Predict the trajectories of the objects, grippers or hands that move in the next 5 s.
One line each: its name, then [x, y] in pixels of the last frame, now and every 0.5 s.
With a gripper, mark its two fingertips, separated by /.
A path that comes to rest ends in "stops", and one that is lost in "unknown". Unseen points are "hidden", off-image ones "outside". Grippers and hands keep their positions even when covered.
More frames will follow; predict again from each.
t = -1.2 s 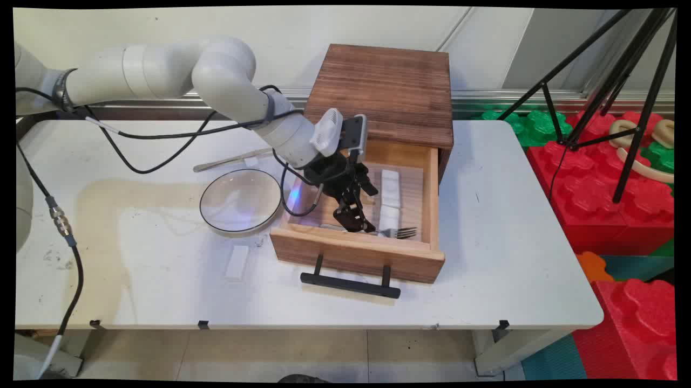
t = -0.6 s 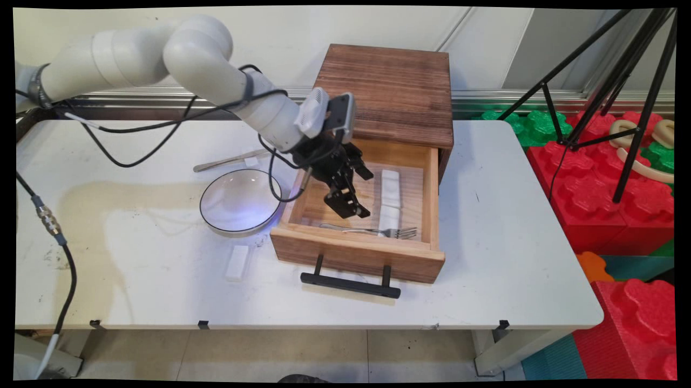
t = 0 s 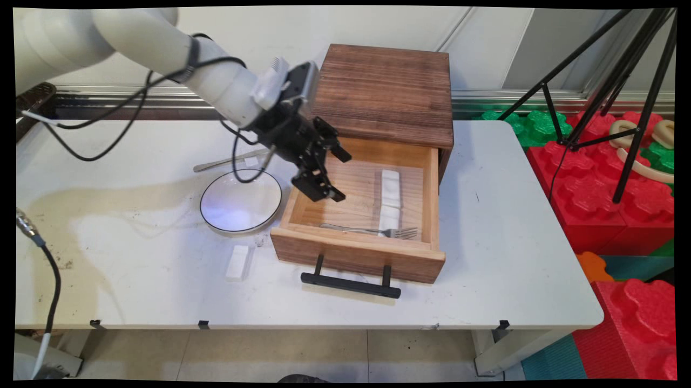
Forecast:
robot gripper: [343, 198]/[350, 158] [306, 190]/[315, 150] [270, 181]/[281, 141] [241, 175]/[250, 138] [224, 174]/[229, 140] [223, 171]/[226, 140] [222, 168]/[222, 139] [226, 168]/[224, 140] [232, 169]/[231, 143] [233, 168]/[233, 149] [232, 164]/[232, 157]

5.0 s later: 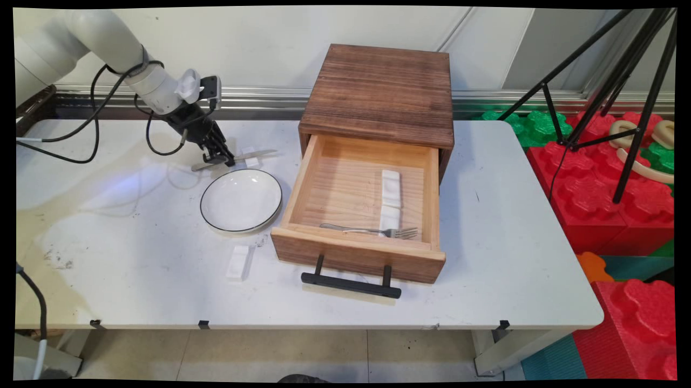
silver table knife: [234, 158] [232, 154] [227, 141] [221, 126] [242, 114] [269, 103] [305, 110] [343, 124] [371, 145] [379, 164] [376, 179]
robot gripper: [232, 164]/[232, 157] [230, 159]/[230, 153] [225, 147]/[225, 140] [218, 133]/[218, 126] [237, 123]/[237, 115] [262, 113]/[263, 104] [297, 119]/[298, 111] [334, 133]/[336, 124] [363, 153]/[365, 145] [372, 171]/[374, 163] [369, 185]/[370, 178]

